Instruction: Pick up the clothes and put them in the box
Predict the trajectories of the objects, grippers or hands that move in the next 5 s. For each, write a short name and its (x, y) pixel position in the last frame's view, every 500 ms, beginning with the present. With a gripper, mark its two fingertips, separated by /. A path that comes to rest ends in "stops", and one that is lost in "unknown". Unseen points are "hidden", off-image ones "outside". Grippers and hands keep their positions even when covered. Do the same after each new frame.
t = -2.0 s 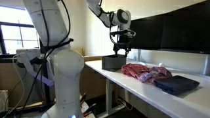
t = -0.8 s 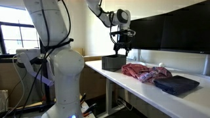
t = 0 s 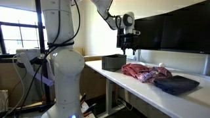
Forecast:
gripper: (134, 55)/(125, 55) (137, 58)/(129, 57) (144, 60)/(136, 59) (145, 64)/(137, 63) (140, 66)/(132, 65) (138, 67)/(129, 65) (134, 66)/(125, 65) (134, 66)/(126, 65) (135, 66)/(127, 65) (135, 66)/(127, 65) (134, 68)/(126, 67)

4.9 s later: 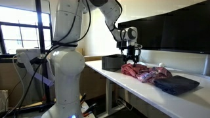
red garment: (133, 70) (133, 70) (132, 69) (131, 69) (128, 68) (126, 65) (125, 59) (125, 51) (123, 47) (118, 46) (114, 47)
gripper: (134, 67)/(126, 66) (135, 70)/(127, 69) (133, 70)/(129, 69) (129, 69)/(128, 69) (126, 67)/(124, 67) (124, 64)/(123, 63) (123, 57)/(122, 57) (124, 49)/(123, 49) (122, 44)/(121, 44) (116, 45)/(115, 45) (113, 45)/(112, 45)

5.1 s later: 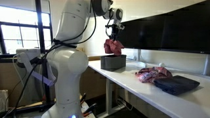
red garment: (114, 47) (112, 49) (110, 50) (109, 52) (111, 53) (112, 54) (111, 57) (111, 60) (112, 60) stops
gripper: (113, 45)/(112, 45) (111, 46)/(110, 46) (109, 49)/(108, 49) (108, 51)/(107, 51) (109, 52)/(109, 52) (111, 52)/(110, 52) (112, 55)/(111, 55) (110, 60)/(109, 60) (111, 61)/(110, 61) (113, 61)/(110, 60) (117, 59)/(112, 58)

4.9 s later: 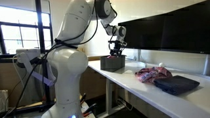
gripper: (116, 60)/(111, 59) (118, 55)/(112, 54) (120, 51)/(113, 51) (122, 48)/(116, 49) (127, 47)/(121, 48) (133, 48)/(127, 49) (138, 49)/(132, 50) (139, 49)/(133, 50) (141, 51)/(135, 52) (145, 55)/(139, 55) (151, 57)/(145, 57)

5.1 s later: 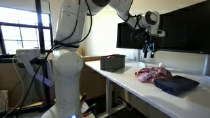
pink plaid garment: (154, 75) (154, 75) (154, 75) (154, 75) (153, 76) (153, 76) (152, 75) (149, 69) (142, 59) (139, 50) (130, 43)
gripper: (152, 58)/(146, 58) (158, 64)/(150, 63) (156, 70)/(149, 68) (158, 73)/(150, 72) (156, 74)/(151, 73) (154, 74)/(152, 73) (152, 72)/(150, 71) (149, 62)/(147, 62) (143, 52)/(141, 52) (140, 43)/(138, 43) (130, 36)/(128, 36)

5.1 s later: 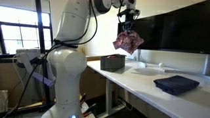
pink plaid garment: (128, 42) (119, 40) (111, 42) (107, 45) (108, 49) (110, 53) (110, 56) (110, 57) (111, 57) stops
gripper: (129, 35)/(127, 35) (119, 33)/(118, 34) (111, 36)/(109, 36) (108, 39)/(106, 39) (111, 44)/(110, 44) (115, 50)/(114, 50) (115, 54)/(114, 54) (115, 58)/(113, 58) (116, 60)/(114, 60) (120, 56)/(116, 56) (123, 49)/(117, 49)

